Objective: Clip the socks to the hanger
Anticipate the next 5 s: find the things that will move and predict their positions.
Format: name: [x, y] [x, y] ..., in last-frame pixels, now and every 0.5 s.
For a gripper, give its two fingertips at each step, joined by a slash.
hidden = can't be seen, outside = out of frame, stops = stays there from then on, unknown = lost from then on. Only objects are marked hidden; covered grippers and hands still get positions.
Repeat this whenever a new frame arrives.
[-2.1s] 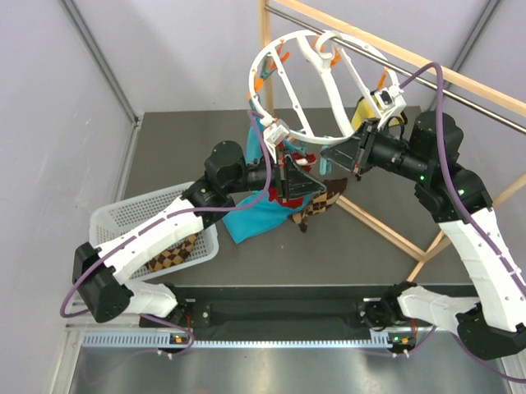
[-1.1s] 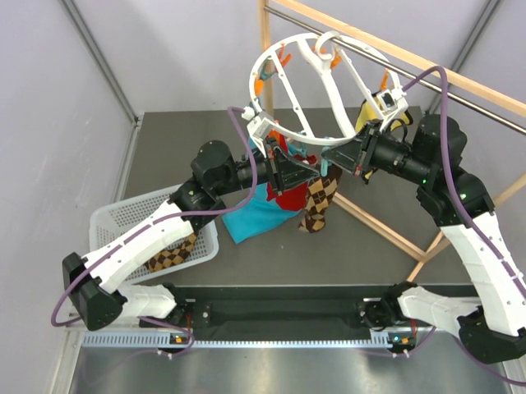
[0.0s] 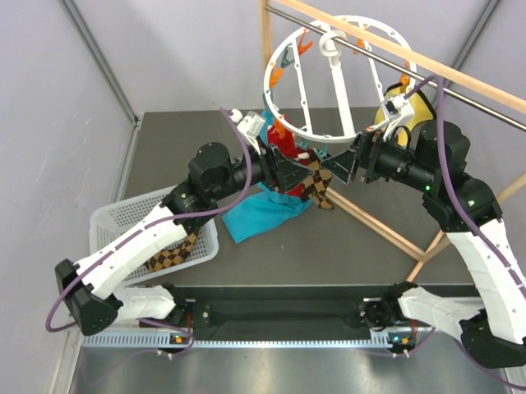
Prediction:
brown argyle sock: [316, 181] [323, 180] [332, 177] [323, 188] [320, 190] [317, 187] [309, 191] [306, 187] [310, 186] [306, 191] [312, 186]
white round clip hanger: [339, 79] [337, 80] [337, 76] [338, 80] [337, 82] [336, 84] [334, 86] [330, 87] [332, 89] [333, 88] [337, 86]
teal clip: [321, 153] [329, 151] [334, 149] [323, 151] [318, 151] [313, 150] [308, 150] stops
orange clip: [372, 130] [374, 133] [375, 132] [366, 137] [362, 141] [354, 147] [345, 154] stops
red socks: [286, 160] [288, 162] [292, 161] [292, 162] [292, 162] [287, 161] [279, 156] [269, 156] [272, 156] [274, 159] [277, 157]
yellow sock with black trim: [403, 117] [389, 117] [383, 112] [382, 124] [389, 124] [383, 128] [384, 148] [379, 140] [385, 152] [380, 141] [389, 142]
robot's left gripper: [300, 163]/[313, 170] [327, 190]/[336, 197] [336, 193]/[352, 198] [300, 181]/[317, 182] [294, 179]/[311, 179] [294, 181]/[311, 182] [304, 183]/[315, 191] [335, 172]/[349, 181] [334, 162]/[346, 167] [344, 169]/[344, 169] [344, 164]/[344, 164]
robot's right gripper: [323, 162]/[344, 156] [356, 160]/[379, 153] [369, 155]/[396, 150] [361, 156]/[381, 151] [346, 149]/[364, 140] [344, 146]/[348, 144] [339, 149]/[343, 148] [332, 153]/[335, 152] [334, 153]/[337, 153] [336, 151]/[339, 150] [332, 152]/[346, 150]

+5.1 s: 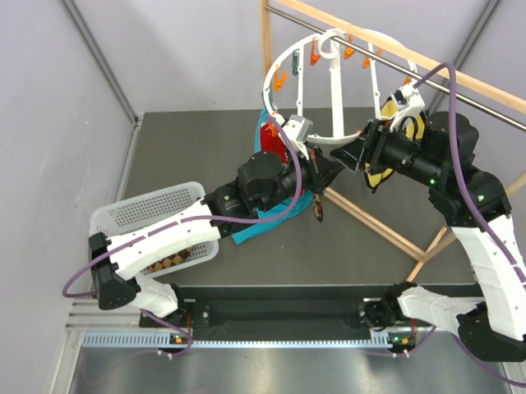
brown argyle sock: [315, 185] [310, 185] [305, 186] [302, 186] stops
brown argyle sock: [179, 243] [179, 243] [179, 243] [179, 243] [179, 243] [178, 240] [193, 217] [255, 187] [297, 204] [321, 215] [308, 211]
yellow sock with black trim: [393, 143] [391, 144] [390, 144] [383, 144] stops
robot's left gripper: [344, 164]/[344, 164] [342, 166]/[342, 166] [257, 193]/[270, 195] [181, 218]/[194, 213] [180, 230]/[195, 219] [190, 229]/[193, 226] [183, 186]/[183, 186] [263, 191]/[263, 191] [310, 222]/[310, 222] [329, 219]/[329, 219] [312, 207]/[312, 207]
robot's right gripper: [333, 151]/[347, 149] [339, 147]/[340, 147] [340, 147]/[340, 147] [338, 149]/[339, 149] stops

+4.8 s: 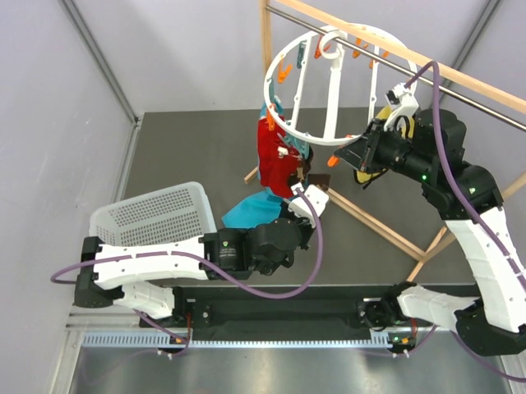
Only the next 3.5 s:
brown argyle sock: [302, 185] [300, 185] [298, 185] [299, 185] [300, 185] [302, 184] [311, 182] [326, 181]
brown argyle sock: [307, 212] [311, 209] [316, 202] [318, 199] [323, 195] [344, 181] [344, 191] [360, 171]
teal clip: [302, 149] [300, 148] [298, 147] [299, 147] [301, 148] [305, 147] [314, 150] [329, 151]
orange clip: [337, 155] [335, 155] [334, 156] [334, 156] [337, 156] [346, 150] [355, 148] [369, 139]
red socks: [278, 157] [277, 155] [275, 154] [276, 155] [277, 155] [279, 153] [284, 164] [293, 169]
yellow sock with black trim: [383, 144] [381, 150] [379, 148] [378, 150] [382, 148] [388, 141] [391, 127] [385, 110]
robot's left gripper: [314, 212]/[314, 212] [314, 206]/[314, 206] [318, 201]/[318, 201] [319, 196]/[319, 196] [319, 195]/[319, 195] [312, 191]/[332, 204] [276, 201]/[296, 211] [251, 241]/[263, 246]
robot's right gripper: [339, 152]/[340, 152] [337, 152]/[338, 152] [335, 154]/[336, 154] [335, 154]/[336, 154] [331, 156]/[340, 155] [336, 165]/[364, 161] [348, 218]/[374, 208] [322, 241]/[339, 236]

